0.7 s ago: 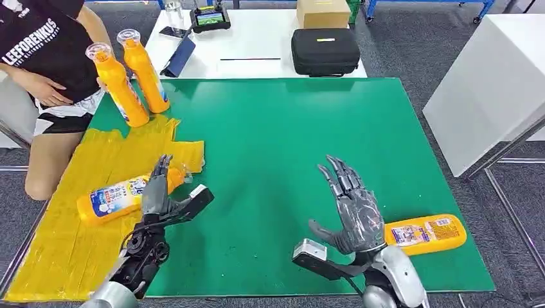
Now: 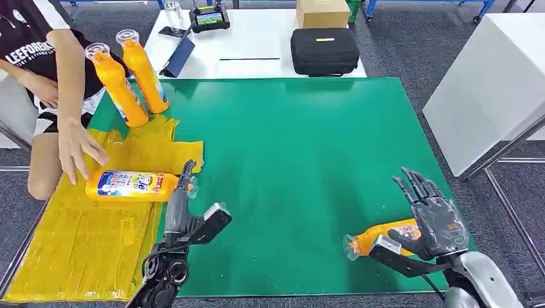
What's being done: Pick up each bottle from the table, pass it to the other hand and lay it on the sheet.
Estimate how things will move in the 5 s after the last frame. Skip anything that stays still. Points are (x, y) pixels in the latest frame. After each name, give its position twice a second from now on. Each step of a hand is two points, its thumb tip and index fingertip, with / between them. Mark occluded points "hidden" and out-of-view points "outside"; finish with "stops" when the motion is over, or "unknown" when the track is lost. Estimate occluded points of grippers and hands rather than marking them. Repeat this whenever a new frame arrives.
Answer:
orange juice bottle: (139, 185) (104, 149) (83, 110) (122, 58) (134, 60) (129, 65) (131, 66) (131, 66) (132, 61) stops
orange juice bottle: (409, 237) (408, 237) (407, 237) (404, 237) (401, 237) (394, 232) (387, 220) (381, 216) (381, 177) (320, 184) (259, 191)
left robot hand: (223, 205)/(192, 161) (225, 206)/(194, 161) (227, 207)/(195, 162) (228, 207)/(197, 163) (228, 208)/(197, 165) (228, 208)/(195, 166) (228, 208)/(198, 166) (227, 213)/(197, 168) (242, 223)/(213, 174) (236, 213)/(216, 178) (229, 204)/(220, 181)
right robot hand: (390, 231)/(394, 177) (411, 247)/(411, 201) (427, 258)/(426, 219) (420, 251)/(430, 212) (409, 248)/(421, 209) (399, 241)/(408, 200) (393, 237)/(402, 204) (387, 234)/(398, 203) (362, 203)/(399, 181) (312, 212)/(338, 183) (261, 222)/(278, 185)
human hand on the right: (73, 182)/(88, 178) (73, 139)/(90, 143) (79, 98)/(97, 108) (113, 66)/(123, 77) (136, 68)/(153, 78) (86, 71)/(100, 78) (82, 128)/(86, 136) (82, 125)/(86, 134) (83, 122)/(87, 131) stops

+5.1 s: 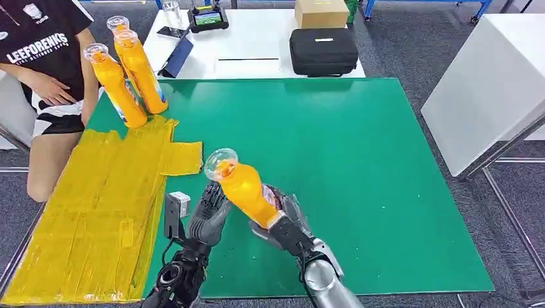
orange juice bottle: (247, 192) (252, 187) (265, 178) (298, 162) (283, 163) (267, 164) (247, 175) (226, 189) (211, 196) (207, 198) (186, 193)
left robot hand: (228, 202)/(221, 181) (229, 201)/(222, 182) (229, 202)/(223, 183) (230, 206)/(224, 187) (232, 206)/(226, 187) (235, 206)/(228, 186) (234, 204)/(226, 181) (234, 201)/(224, 175) (229, 200)/(216, 173) (225, 200)/(214, 182) (198, 188)/(184, 172)
right robot hand: (251, 224)/(266, 185) (252, 218)/(271, 183) (259, 209)/(284, 179) (286, 191)/(316, 168) (276, 194)/(302, 167) (267, 196)/(288, 165) (254, 207)/(269, 173) (241, 220)/(249, 182) (230, 225)/(234, 189) (227, 226)/(233, 191) (228, 220)/(249, 163)

